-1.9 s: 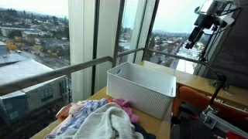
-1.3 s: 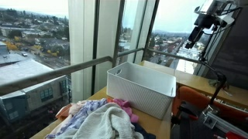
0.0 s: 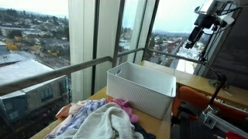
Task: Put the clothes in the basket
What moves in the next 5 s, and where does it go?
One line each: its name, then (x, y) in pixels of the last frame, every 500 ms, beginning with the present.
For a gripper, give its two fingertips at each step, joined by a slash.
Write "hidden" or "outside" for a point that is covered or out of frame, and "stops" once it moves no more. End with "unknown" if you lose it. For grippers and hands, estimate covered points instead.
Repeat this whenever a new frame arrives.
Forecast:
gripper: (190, 48)/(187, 49) (190, 48)/(187, 49) (190, 48)/(187, 49) (190, 48)/(187, 49) (190, 48)/(187, 49) (190, 48)/(187, 49) (183, 49)/(179, 50) (162, 53)/(157, 59) (155, 63)/(151, 76) (136, 86)/(129, 109) (117, 112)/(109, 134)

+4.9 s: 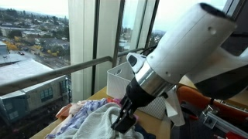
small white towel: (109, 124) (108, 125) (109, 123) (117, 106) (135, 71) (147, 51) (153, 57) hidden hidden hidden hidden
gripper: (121, 105)/(114, 127) (108, 127)/outside (103, 121)/(102, 124) (115, 84)/(114, 86) (135, 45)/(134, 46) (154, 26)/(153, 27) (153, 46)/(152, 47) (151, 58)/(148, 63) (140, 63)/(137, 76) (118, 84)/(113, 103) (91, 118)/outside

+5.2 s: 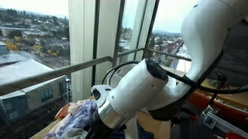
large off-white towel: (76, 134) (73, 135) (68, 132) (62, 124) (77, 108) (103, 84) (122, 57) (141, 31) (162, 14) (179, 3) (166, 15)
lavender floral garment: (85, 118) (78, 122) (78, 117) (78, 108) (76, 101) hidden hidden (130, 54) (153, 37) hidden hidden
navy shorts: (125, 132) (120, 132) (117, 132) (111, 127) (112, 116) (121, 95) (135, 74) (148, 54) (174, 30) (193, 17) (177, 32)
pink garment: hidden (118, 110) (117, 110) (116, 108) (115, 108) hidden hidden (112, 110) stops
gripper: (85, 131)/outside outside outside (68, 127)/(68, 127) (80, 101)/(80, 101) (108, 60)/(108, 60) (130, 28)/(130, 28) outside outside outside outside

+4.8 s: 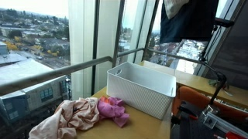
large off-white towel: (174, 7) (154, 29) (153, 36) (154, 38) (158, 31) (156, 30) (153, 34) (143, 56) (130, 77) stops
lavender floral garment: hidden (143, 42) (144, 47) (146, 47) (149, 42) (148, 41) (146, 44) (142, 58) (139, 68) stops
navy shorts: (188, 20) (159, 50) (156, 58) (157, 61) (160, 56) (158, 54) (156, 55) (153, 68) (150, 79) (147, 80) (147, 80)
gripper: outside outside (151, 26)/(151, 26) (157, 19)/(157, 19) (161, 8)/(161, 8) (161, 4)/(161, 4) (155, 17)/(155, 17) (149, 33)/(148, 34) (148, 33)/(145, 38) (145, 33)/(140, 40) (139, 54)/(135, 62)

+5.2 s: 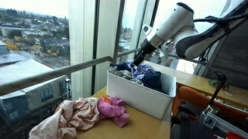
large off-white towel: (129, 78) (129, 78) (129, 78) (129, 78) (129, 79) (129, 79) (131, 81) (132, 83) stops
lavender floral garment: (140, 70) (141, 71) (141, 71) (141, 71) (141, 72) (141, 73) (143, 76) (146, 79) (149, 79) (147, 79) (145, 78)
navy shorts: (147, 80) (147, 80) (147, 80) (147, 80) (148, 80) (148, 81) (149, 82) (151, 84) stops
gripper: (135, 59)/(132, 67) (129, 64)/(126, 72) (125, 63)/(122, 72) (128, 63)/(125, 71) (127, 67)/(125, 72) (127, 71)/(126, 71) (131, 79)/(131, 79) (138, 84)/(138, 85) (139, 79)/(138, 85) (135, 61)/(131, 73) (113, 72)/(109, 88)

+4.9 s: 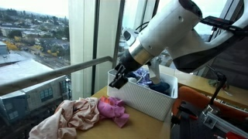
peach printed T-shirt: (67, 119) (67, 119) (67, 119) (67, 119) (66, 118) (72, 108) (85, 87) (98, 67) (123, 49) (154, 36) (164, 36)
pink garment: (112, 110) (113, 111) (113, 111) (112, 112) (111, 111) (114, 100) (121, 76) (129, 53) (151, 31) (180, 15) (188, 17)
gripper: (116, 70)/(112, 85) (97, 92)/(92, 110) (95, 97)/(90, 114) (96, 101)/(92, 115) (93, 105)/(91, 111) (89, 96)/(88, 98) (91, 69)/(90, 71) (109, 33)/(108, 34) outside outside outside/(179, 1)

